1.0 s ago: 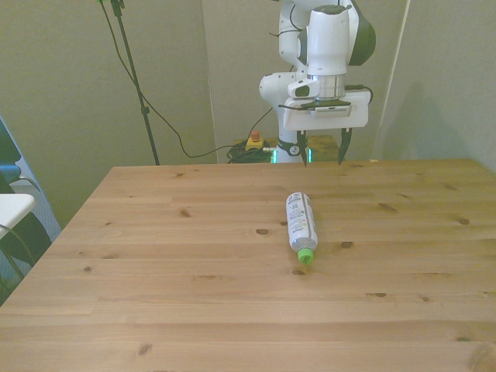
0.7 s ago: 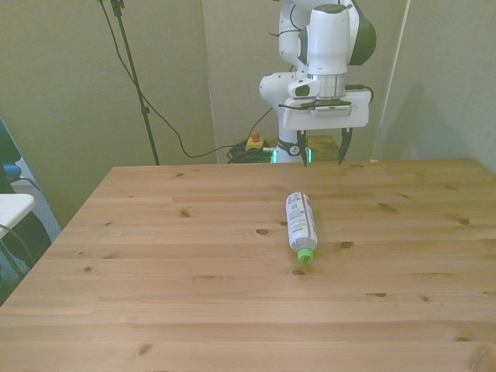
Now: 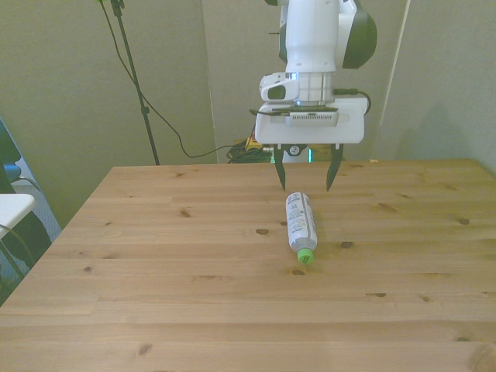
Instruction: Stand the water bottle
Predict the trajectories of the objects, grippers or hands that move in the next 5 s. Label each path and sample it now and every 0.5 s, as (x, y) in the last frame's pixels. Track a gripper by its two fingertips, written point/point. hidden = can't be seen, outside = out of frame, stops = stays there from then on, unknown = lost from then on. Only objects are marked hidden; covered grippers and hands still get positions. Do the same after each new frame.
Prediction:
clear water bottle with green cap: (301, 226) (301, 226) (301, 226) (301, 226) (301, 226) (301, 225) (306, 221) (270, 204) (237, 217) (227, 258) (222, 270)
robot gripper: (284, 191)/(328, 191) (272, 241)/(317, 244) (275, 260)/(318, 263) (279, 262)/(316, 265) (283, 263)/(314, 267) (288, 262)/(307, 265) (287, 235)/(308, 239) (241, 195)/(261, 200) (203, 194)/(223, 202) (195, 232)/(214, 244) (191, 243)/(211, 256)

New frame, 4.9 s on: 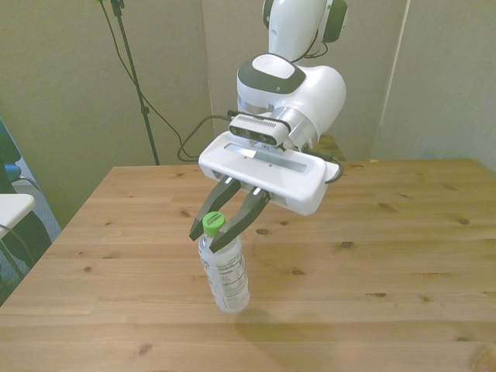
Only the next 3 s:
clear water bottle with green cap: (224, 266) (216, 285) (211, 298) (207, 307) stops
robot gripper: (192, 239)/(212, 251) (184, 259)/(205, 274) (179, 272)/(199, 288) (175, 281)/(194, 298) (171, 278)/(200, 303) (183, 252)/(227, 282) (229, 211)/(274, 229)

